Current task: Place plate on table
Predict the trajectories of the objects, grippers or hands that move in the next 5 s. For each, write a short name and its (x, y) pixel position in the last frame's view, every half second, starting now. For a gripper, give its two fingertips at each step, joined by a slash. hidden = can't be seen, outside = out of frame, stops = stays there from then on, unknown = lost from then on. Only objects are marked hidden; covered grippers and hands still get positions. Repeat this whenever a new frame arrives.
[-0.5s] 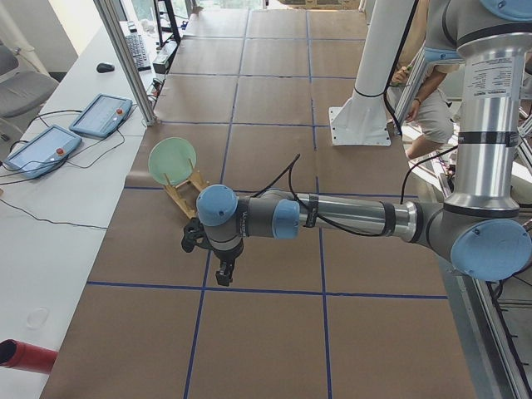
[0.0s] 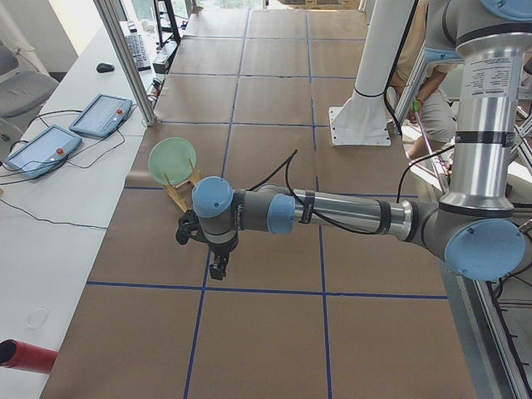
light green plate: (172, 161) (172, 161) (172, 161) (172, 161) (172, 161) (172, 161) (172, 161) (171, 159) (180, 151) (195, 140) (209, 128)
black robot gripper: (216, 279)/(221, 275) (198, 244)/(203, 239) (179, 208)/(185, 204) (165, 180)/(173, 176) (163, 172)/(174, 169) (162, 163)/(176, 162) (162, 157)/(177, 156) (165, 153)/(177, 151) (174, 142)/(184, 139) (187, 126)/(196, 124) (200, 111)/(208, 109)

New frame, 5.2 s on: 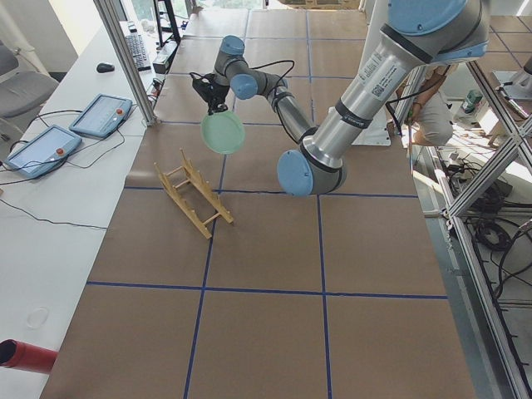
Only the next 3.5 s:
light green plate: (223, 131) (249, 146) (265, 156) stops
black robot gripper: (213, 115)/(220, 112) (235, 127)/(241, 123) (233, 143)/(237, 139) (190, 167)/(193, 162) (175, 209)/(177, 204) (194, 273)/(196, 268) (211, 320)/(212, 315) (221, 322)/(223, 316)

